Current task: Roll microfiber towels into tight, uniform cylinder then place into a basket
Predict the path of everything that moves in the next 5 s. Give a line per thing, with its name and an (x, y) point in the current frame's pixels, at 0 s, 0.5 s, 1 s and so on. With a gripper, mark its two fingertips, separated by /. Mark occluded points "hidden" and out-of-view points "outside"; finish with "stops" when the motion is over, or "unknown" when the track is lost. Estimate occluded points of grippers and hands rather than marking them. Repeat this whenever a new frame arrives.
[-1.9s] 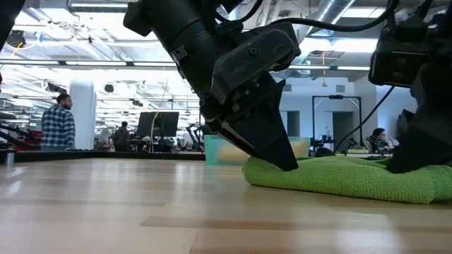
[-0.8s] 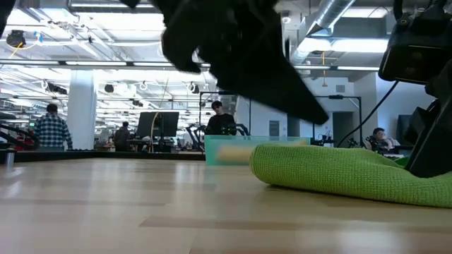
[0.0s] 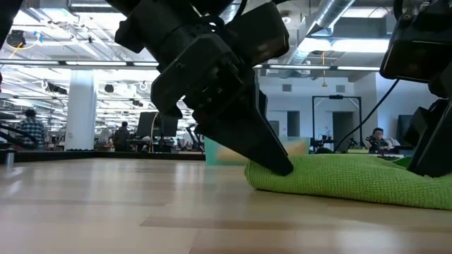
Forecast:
green microfiber towel: (362, 181) (364, 175) (367, 180) (367, 179) (367, 177) (367, 176) (367, 174) (364, 172) (358, 171) (352, 169) (348, 169)
left gripper: (287, 174)/(291, 170) (278, 149)/(288, 135) (293, 181)/(298, 155) (303, 185)/(306, 169) (309, 183)/(307, 174) (312, 182)/(304, 175) (315, 181)/(301, 176) (312, 176)/(296, 174) (306, 168)/(288, 171) (299, 160)/(280, 168) (297, 157)/(277, 167)
right gripper: (422, 177)/(408, 170) (427, 174)/(409, 171) (426, 174)/(407, 170) (431, 175)/(406, 170) outside outside outside outside outside (411, 141)/(403, 135) (400, 123)/(394, 117)

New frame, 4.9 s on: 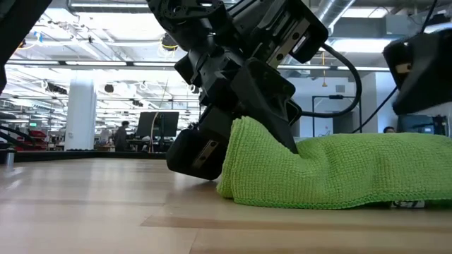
green microfiber towel: (350, 169) (343, 171) (338, 172) (334, 171) (333, 169) (333, 169) (334, 169) (332, 169) (320, 158) (295, 140) (268, 120)
left gripper: (297, 157)/(277, 167) (298, 156)/(278, 167) (301, 150)/(273, 167) (286, 137)/(255, 160) (266, 100)/(253, 119) (276, 85)/(267, 110) (278, 123)/(273, 127) (264, 185)/(267, 175) (260, 175)/(262, 166) (253, 154)/(255, 148) (245, 129)/(248, 125)
right gripper: (398, 114)/(393, 109) (404, 160)/(396, 151) (405, 186)/(395, 175) (401, 183)/(391, 173) (401, 183)/(391, 173) (401, 183)/(391, 173) (400, 184)/(390, 173) (394, 181)/(384, 172) (366, 165)/(359, 158) (325, 140)/(320, 135) (283, 115)/(281, 111)

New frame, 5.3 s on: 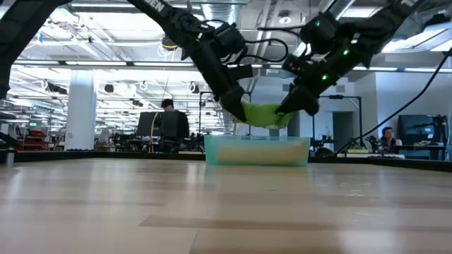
green microfiber towel: (263, 116) (257, 125) (255, 136) (256, 141) (257, 148) stops
left gripper: (243, 121)/(246, 119) (238, 126)/(242, 123) (235, 142)/(240, 139) (234, 139)/(240, 136) (236, 114)/(239, 110) (229, 81)/(233, 78) (222, 75)/(227, 73) (222, 81)/(226, 78) (217, 86)/(222, 82) (178, 58)/(176, 51) (132, 36)/(124, 25)
right gripper: (278, 114)/(275, 111) (268, 130)/(264, 126) (270, 141)/(267, 137) (275, 143)/(271, 139) (278, 144)/(274, 140) (279, 144)/(275, 140) (280, 144)/(274, 140) (289, 115)/(285, 112) (315, 58)/(309, 55) (347, 14)/(337, 15) (371, 0)/(360, 3)

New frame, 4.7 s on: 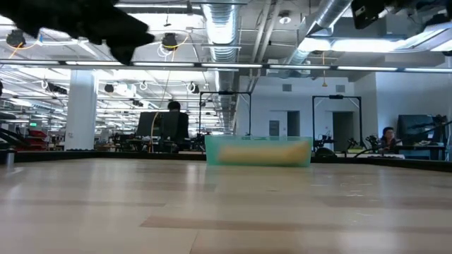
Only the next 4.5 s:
left gripper: (153, 39)/(148, 28) (117, 34)/(108, 23) (111, 52)/(101, 42) (114, 54)/(105, 45) stops
right gripper: (360, 0)/(350, 4) (378, 0)/(367, 2) (381, 32)/(362, 49) (365, 54)/(350, 68) stops

